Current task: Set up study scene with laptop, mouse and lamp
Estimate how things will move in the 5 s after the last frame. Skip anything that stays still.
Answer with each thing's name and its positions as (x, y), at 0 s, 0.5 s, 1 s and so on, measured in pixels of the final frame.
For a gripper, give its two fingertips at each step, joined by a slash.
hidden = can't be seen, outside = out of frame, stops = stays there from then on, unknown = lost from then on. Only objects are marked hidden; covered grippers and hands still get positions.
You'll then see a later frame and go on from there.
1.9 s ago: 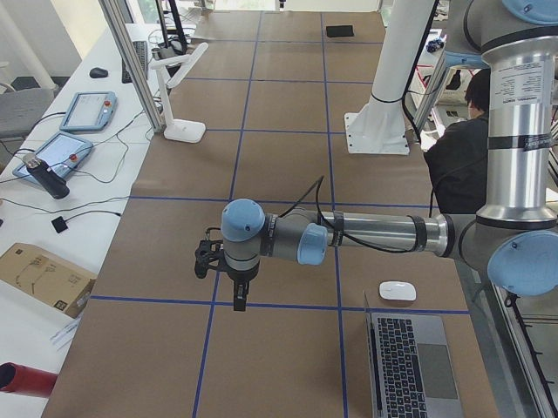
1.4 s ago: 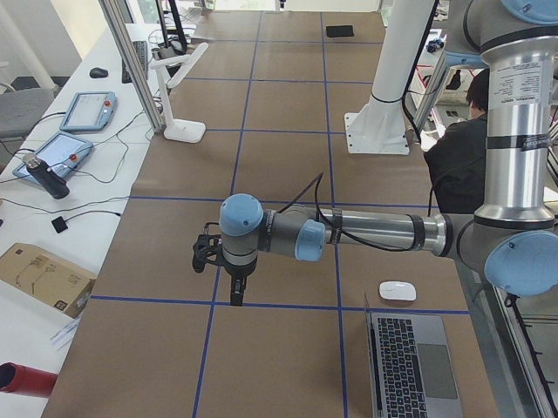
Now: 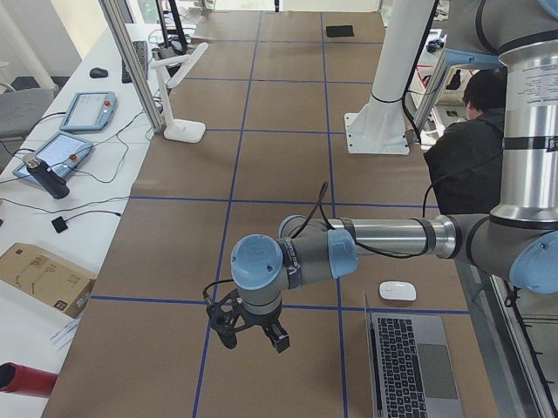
grey laptop: (408, 368) (408, 368) (408, 368) (408, 368) (407, 369) (396, 371) (359, 359) (320, 331) (273, 251) (245, 191) (256, 168)
robot's left gripper: (276, 343)/(257, 311) (330, 351)/(297, 331) (368, 353)/(331, 347) (383, 355)/(346, 351) (378, 359)/(353, 356) (364, 355)/(362, 355) (351, 328)/(349, 327) (293, 298)/(291, 297) (233, 207)/(231, 206) (219, 140)/(217, 140) (237, 114)/(236, 114)

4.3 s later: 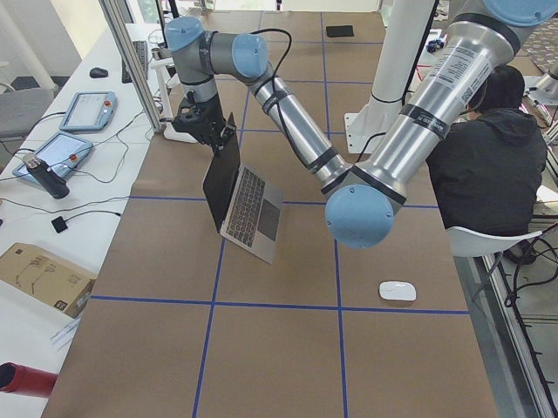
grey laptop: (242, 199) (253, 176) (264, 153) (265, 144) (258, 146) (252, 148) (248, 150) stops
robot's left gripper: (220, 157)/(219, 157) (229, 120)/(227, 120) (246, 105)/(245, 105) (247, 102)/(245, 102) (234, 111)/(233, 111) (224, 120)/(223, 120) (219, 127)/(218, 127) (224, 126)/(214, 126) (229, 127)/(206, 124) (236, 147)/(215, 138) (251, 176)/(237, 160)
robot's right gripper: (281, 10)/(282, 5) (281, 10)/(282, 5) (282, 11)/(283, 5) (282, 11)/(283, 5) (283, 11)/(284, 6) (283, 11)/(284, 6) (283, 12)/(285, 7) (283, 12)/(285, 7) (282, 13)/(283, 8) (286, 14)/(287, 10) (302, 20)/(301, 18)

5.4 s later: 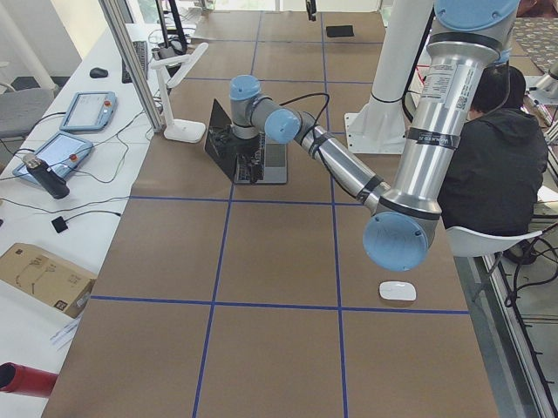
robot's right gripper: (317, 22)/(314, 21) (329, 27)/(321, 28) (334, 30)/(325, 31) (335, 30)/(326, 31) (335, 27)/(326, 28) (328, 26)/(319, 26) (333, 25)/(324, 26) stops

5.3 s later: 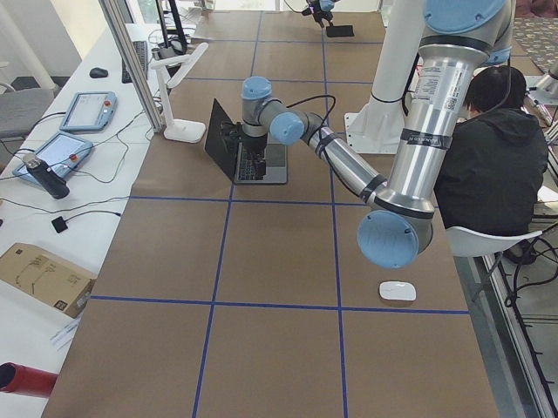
black mouse pad: (340, 31) (340, 31) (341, 32) (341, 32) (342, 32) (332, 33) (316, 33) (300, 32) (287, 52) (280, 76) (276, 89)
robot's left gripper: (258, 179)/(251, 161) (257, 179)/(250, 161) (257, 179)/(250, 161) (257, 179)/(250, 161) (257, 179)/(250, 160) (257, 179)/(250, 161) (256, 182)/(249, 164) (255, 199)/(251, 180) (268, 232)/(267, 211) (288, 247)/(286, 223) (291, 250)/(289, 226)
robot's right gripper: (335, 26)/(327, 28) (336, 27)/(328, 29) (338, 28)/(330, 29) (337, 30)/(332, 31) (337, 32)/(337, 32) (329, 29)/(329, 29) (315, 24)/(315, 24) (295, 23)/(295, 23) (285, 40)/(285, 40) (276, 70)/(276, 70) (267, 91)/(267, 91)

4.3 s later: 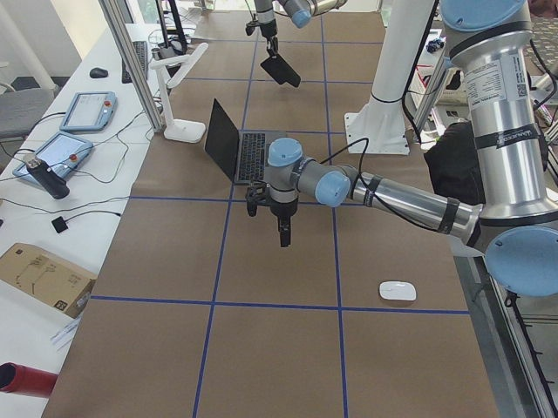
black mouse pad: (281, 71) (277, 85) (274, 98) (271, 108) (269, 112) stops
robot's left gripper: (283, 245)/(281, 223) (291, 248)/(288, 225) (291, 254)/(289, 230) (290, 256)/(287, 233) (288, 260)/(286, 236) (287, 260)/(285, 236) (286, 260)/(284, 236) (286, 261)/(284, 237) (289, 260)/(286, 237) (316, 274)/(309, 247) (345, 283)/(336, 257)
robot's right gripper: (279, 62)/(279, 62) (271, 84)/(271, 84) (261, 101)/(261, 101) (255, 109)/(255, 109) (255, 112)/(255, 112) (254, 113)/(255, 111) (246, 112)/(249, 106) (230, 104)/(233, 98) (232, 90)/(236, 85) (251, 64)/(256, 59) (271, 45)/(274, 37)

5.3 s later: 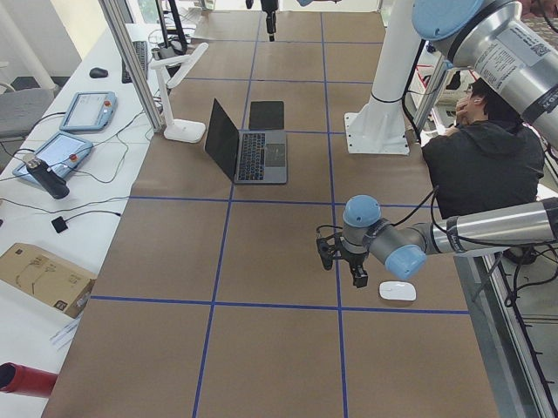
robot's left gripper: (360, 287)/(352, 261) (378, 303)/(370, 275) (388, 302)/(382, 275) (392, 298)/(387, 271) (391, 296)/(389, 271) (394, 303)/(392, 278) (396, 305)/(395, 280) (398, 303)/(397, 279) (399, 301)/(397, 278) (400, 300)/(398, 281) (400, 299)/(399, 283)

